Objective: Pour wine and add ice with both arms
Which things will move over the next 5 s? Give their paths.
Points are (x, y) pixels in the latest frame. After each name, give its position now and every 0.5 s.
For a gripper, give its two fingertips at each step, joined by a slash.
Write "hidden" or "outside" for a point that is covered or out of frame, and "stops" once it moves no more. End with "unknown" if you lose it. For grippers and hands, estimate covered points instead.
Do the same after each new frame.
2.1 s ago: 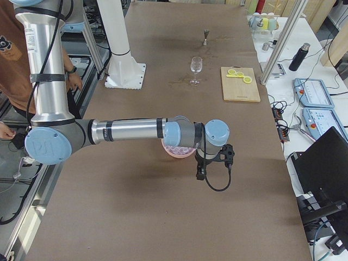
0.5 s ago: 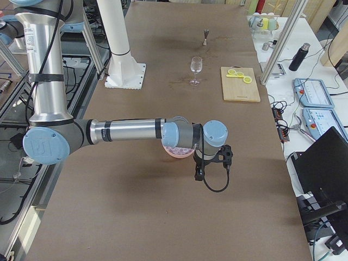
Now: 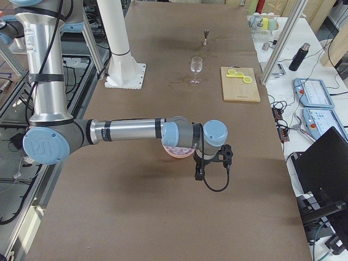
robot's left gripper: outside outside outside outside outside outside/(203, 1) (203, 5)/(202, 9) (198, 9)/(199, 14) (196, 15)/(198, 20) (195, 22)/(196, 27) (195, 29)/(197, 34)

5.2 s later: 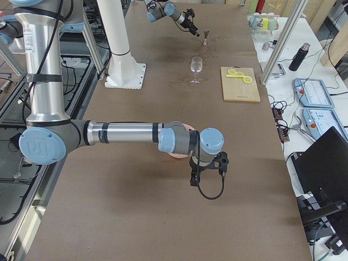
robot's left gripper: (196, 31)/(198, 37) (199, 30)/(201, 36) (200, 33)/(203, 39) (202, 35)/(205, 41) (203, 35)/(206, 41) (203, 36)/(206, 42) stops

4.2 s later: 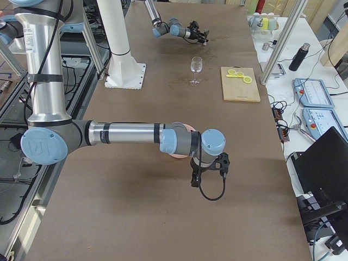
steel jigger: (206, 38) (206, 37) (206, 37) (206, 36) (208, 32) (210, 29) (208, 32) (206, 36) (204, 38) (202, 38) (197, 40)
robot's left gripper: (204, 36)/(207, 42) (204, 37)/(207, 41) (206, 37)/(207, 40) (207, 38)/(208, 39) (210, 35)/(211, 36) (211, 30)/(211, 32) (212, 33)/(212, 35) (208, 39)/(208, 40) (205, 43)/(205, 44) (204, 42)/(203, 43) (199, 45)/(198, 46)

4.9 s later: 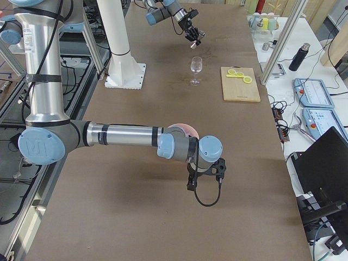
steel jigger: (197, 40) (195, 42) (193, 43) (190, 45) (189, 46) (188, 46) (187, 47) (186, 49) (186, 50) (188, 50) (190, 50)
robot's left gripper: (199, 45)/(198, 46) (198, 46)/(196, 47) (196, 48)/(194, 49) (191, 49)/(190, 51) (190, 51)/(188, 52) (189, 51)/(188, 52) (187, 52)/(186, 53) (187, 54)/(185, 56) (187, 54)/(185, 56) (191, 53)/(190, 55) (192, 54)/(190, 55)

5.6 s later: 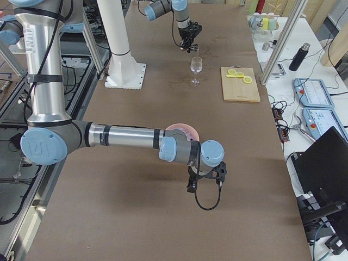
steel jigger: (190, 48) (192, 44) (193, 41) (192, 38) (195, 33) (199, 28) (204, 22) (210, 16) (213, 16) (213, 20) (212, 24)
robot's left gripper: (189, 50)/(188, 52) (190, 47)/(188, 49) (192, 44)/(190, 46) (190, 40)/(189, 42) (190, 40)/(189, 42) (193, 36)/(192, 38) (205, 26)/(204, 27) (213, 18)/(212, 19) (215, 22)/(214, 23) (215, 25)/(214, 26) (214, 27)/(214, 28)
robot's right gripper: (192, 168)/(189, 187) (192, 169)/(189, 187) (192, 169)/(189, 187) (192, 168)/(189, 187) (192, 168)/(189, 186) (194, 166)/(191, 185) (198, 163)/(197, 182) (202, 159)/(201, 177) (204, 158)/(204, 176) (207, 155)/(207, 174) (207, 156)/(207, 174)

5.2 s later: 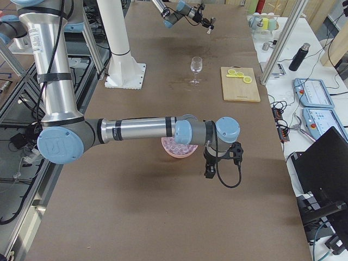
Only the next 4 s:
steel jigger: (211, 26) (210, 26) (209, 27) (208, 28) (207, 29) (206, 31) (206, 32) (206, 34) (206, 36)
robot's left gripper: (212, 29)/(212, 30) (209, 33)/(210, 34) (211, 30)/(211, 31) (209, 30)/(210, 32) (209, 31)/(209, 32) (208, 33)/(208, 34) stops

